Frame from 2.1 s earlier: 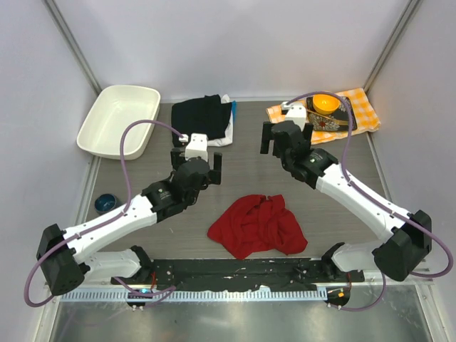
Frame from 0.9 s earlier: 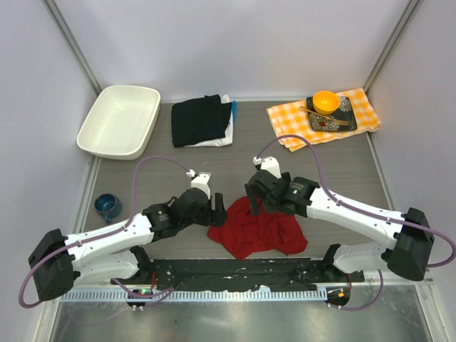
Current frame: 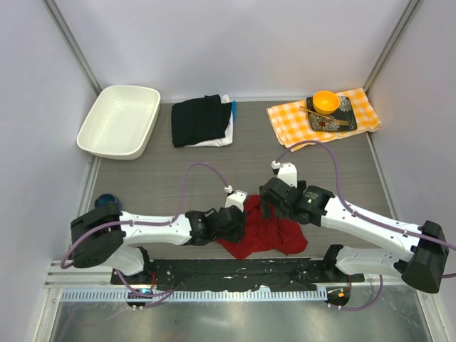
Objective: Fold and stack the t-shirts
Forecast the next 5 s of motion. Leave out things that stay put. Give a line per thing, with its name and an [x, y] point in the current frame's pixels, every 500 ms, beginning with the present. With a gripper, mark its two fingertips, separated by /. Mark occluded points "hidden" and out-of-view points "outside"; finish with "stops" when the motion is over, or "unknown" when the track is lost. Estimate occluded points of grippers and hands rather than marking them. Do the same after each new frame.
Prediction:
red t-shirt: [258, 225] [258, 225] [257, 225] [260, 150] [244, 163] [235, 167] [231, 185] [228, 187] stops
robot's left gripper: [238, 231]/[244, 233] [237, 226]/[237, 226] [222, 216]/[222, 216] [195, 131]/[195, 131] [167, 160]/[167, 160] [152, 163]/[152, 163] [174, 222]/[181, 219] [198, 182]/[223, 176] [217, 143]/[238, 142] [229, 139]/[241, 141] [225, 133]/[236, 134]
robot's right gripper: [267, 210]/[293, 206] [270, 213]/[278, 211] [277, 198]/[277, 198] [313, 113]/[313, 113] [318, 124]/[318, 124] [284, 96]/[284, 96] [243, 156]/[262, 151] [247, 148]/[272, 145] [257, 165]/[281, 163] [271, 157]/[297, 158] [272, 164]/[297, 164]

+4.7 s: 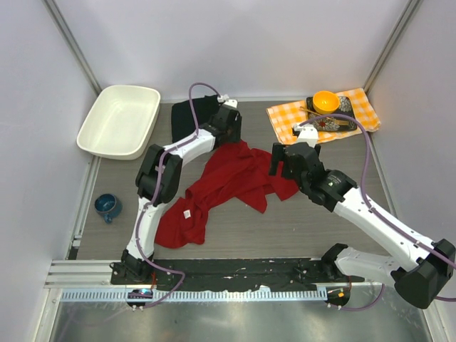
red t-shirt: [227, 188] [227, 188] [227, 188] [225, 186] [224, 186] [222, 185] [222, 185] [221, 185] [220, 185] [221, 176] [218, 136]
robot's left gripper: [225, 136]/[237, 137] [226, 136]/[236, 137] [231, 141]/[231, 141] [225, 125]/[225, 125] [217, 126]/[217, 126] [208, 131]/[208, 131] [202, 134]/[202, 134] [198, 133]/[198, 133] [197, 135]/[197, 135] [187, 113]/[187, 113] [133, 86]/[133, 86]
robot's right gripper: [272, 162]/[297, 162] [272, 164]/[297, 164] [272, 167]/[297, 167] [276, 188]/[298, 189] [275, 199]/[293, 200] [274, 194]/[289, 194] [272, 192]/[286, 191] [275, 190]/[286, 191] [285, 196]/[285, 196] [281, 143]/[281, 143] [322, 77]/[322, 77]

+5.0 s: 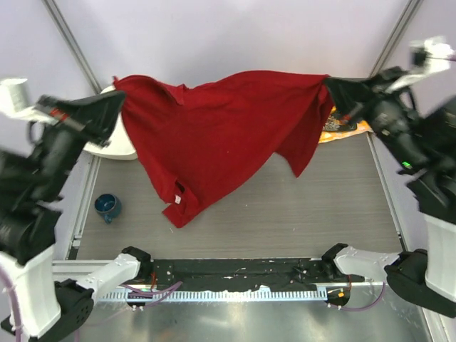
red t-shirt: [217, 132] [238, 209] [239, 208] [239, 206] [237, 198] [238, 182] [239, 175] [239, 175] [239, 175] [239, 175] [243, 177]
robot's left gripper: [127, 89]/[127, 89] [44, 151]/[44, 151] [150, 93]/[150, 93] [198, 113]/[198, 113] [200, 98]/[200, 98] [184, 73]/[201, 68] [170, 100]/[190, 90] [191, 158]/[214, 151] [206, 182]/[229, 178] [206, 182]/[229, 179] [194, 183]/[217, 178]
robot's right gripper: [328, 77]/[328, 77] outside [330, 90]/[330, 90] [307, 127]/[307, 127] [303, 117]/[303, 117] [299, 93]/[313, 97] [303, 102]/[327, 110] [298, 173]/[324, 180] [295, 191]/[318, 197] [305, 203]/[328, 209] [328, 208]/[344, 205]

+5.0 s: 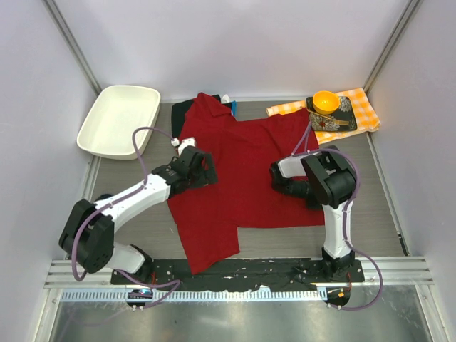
red t-shirt: [243, 177] [245, 177] [246, 177] [246, 177] [246, 177] [246, 177] [246, 177] [247, 176] [248, 174] [249, 171] [249, 170]
robot's left gripper: [192, 183]/[215, 177] [175, 184]/[199, 175] [188, 217]/[208, 212] [190, 250]/[209, 248] [180, 265]/[200, 264] [185, 265]/[197, 265] [197, 264]/[197, 264] [198, 242]/[198, 242] [205, 223]/[205, 223] [202, 199]/[202, 199] [194, 191]/[194, 191]
robot's right gripper: [329, 210]/[345, 207] [323, 196]/[343, 206] [297, 177]/[323, 184] [282, 181]/[307, 185] [281, 182]/[305, 187] [281, 184]/[306, 189] [282, 184]/[306, 189] [296, 181]/[321, 189] [308, 190]/[330, 201] [315, 199]/[335, 214] [317, 209]/[334, 224]

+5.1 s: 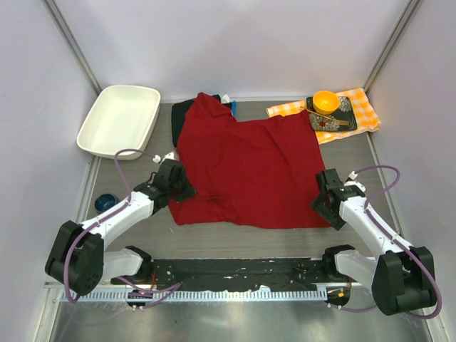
red t-shirt: [249, 170] [249, 170] [249, 170] [249, 170] [249, 170] [249, 170] [248, 166] [247, 159] [247, 156] stops
robot's left gripper: [195, 192]/[195, 192] [195, 192]/[195, 192] [193, 194]/[193, 194] [192, 193]/[192, 193] [192, 194]/[192, 194] [191, 194]/[191, 194] [189, 186]/[189, 186] [194, 160]/[194, 160] [202, 141]/[202, 141] [180, 143]/[200, 136] [179, 157]/[201, 148]
robot's right gripper: [318, 211]/[333, 225] [320, 214]/[334, 226] [322, 200]/[338, 212] [326, 207]/[341, 218] [329, 215]/[332, 217] [330, 213]/[330, 213] [329, 198]/[329, 198] [322, 178]/[322, 178] [321, 171]/[321, 171] [314, 155]/[331, 170] [310, 168]/[328, 179]

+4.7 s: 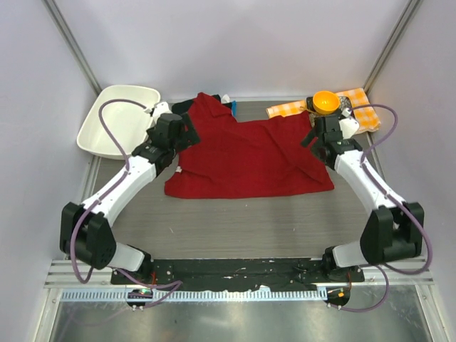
robot's left gripper: [173, 144]/[196, 134] [183, 172]/[206, 164] [185, 175]/[207, 167] [186, 175]/[208, 168] [186, 176]/[208, 169] [186, 177]/[208, 170] [186, 177]/[208, 171] [182, 178]/[205, 171] [193, 186]/[214, 181] [208, 179]/[227, 174] [208, 190]/[227, 184]
robot's right gripper: [310, 146]/[330, 161] [314, 176]/[325, 182] [314, 183]/[324, 192] [318, 176]/[326, 187] [314, 176]/[319, 183] [317, 177]/[319, 180] [318, 169]/[318, 169] [311, 150]/[324, 167] [297, 153]/[316, 166] [266, 168]/[283, 176] [265, 177]/[281, 185]

